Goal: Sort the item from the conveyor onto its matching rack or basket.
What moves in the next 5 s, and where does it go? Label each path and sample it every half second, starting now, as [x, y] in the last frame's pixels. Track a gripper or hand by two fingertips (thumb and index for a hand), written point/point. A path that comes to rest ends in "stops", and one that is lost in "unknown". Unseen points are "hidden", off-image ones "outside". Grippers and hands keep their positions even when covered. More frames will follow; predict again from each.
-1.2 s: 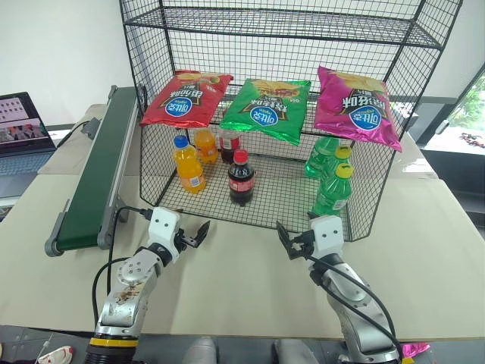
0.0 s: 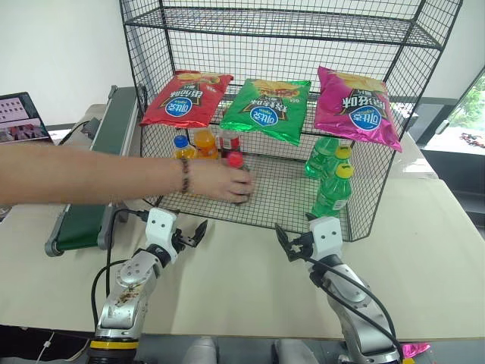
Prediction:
cola bottle with red cap: [239, 180] [77, 84] [113, 74] [107, 85] [99, 99] [90, 118] [79, 140] [64, 168] [78, 186] [141, 196] [173, 190]
left gripper: [180, 210]/[208, 220] [180, 208]/[208, 218] [174, 207]/[202, 217] [106, 196]/[142, 198] [47, 193]/[87, 187] [40, 189]/[80, 182] [41, 185]/[80, 178] [44, 183]/[80, 178] [67, 186]/[102, 182] [131, 193]/[164, 194] [159, 189]/[191, 194]
right gripper: [275, 223]/[306, 213] [274, 222]/[305, 212] [272, 221]/[303, 210] [246, 211]/[271, 187] [213, 201]/[226, 163] [204, 201]/[213, 158] [202, 202]/[210, 157] [201, 200]/[209, 156] [211, 208]/[223, 168] [234, 220]/[255, 192] [243, 216]/[268, 192]
human hand: [239, 167]/[253, 177] [87, 67]/[100, 83] [103, 63]/[109, 75] outside outside outside outside outside outside outside outside

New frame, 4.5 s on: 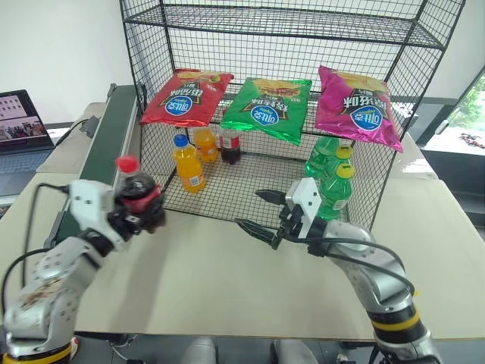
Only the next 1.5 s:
cola bottle with red cap: [141, 196] [173, 190] [204, 184] [224, 180]
left gripper: [131, 193]/[164, 194] [159, 189]/[191, 194] [186, 186]/[218, 194] [194, 188]/[220, 202]
right gripper: [234, 220]/[255, 192] [243, 216]/[268, 192] [252, 212]/[280, 192] [258, 212]/[288, 196]

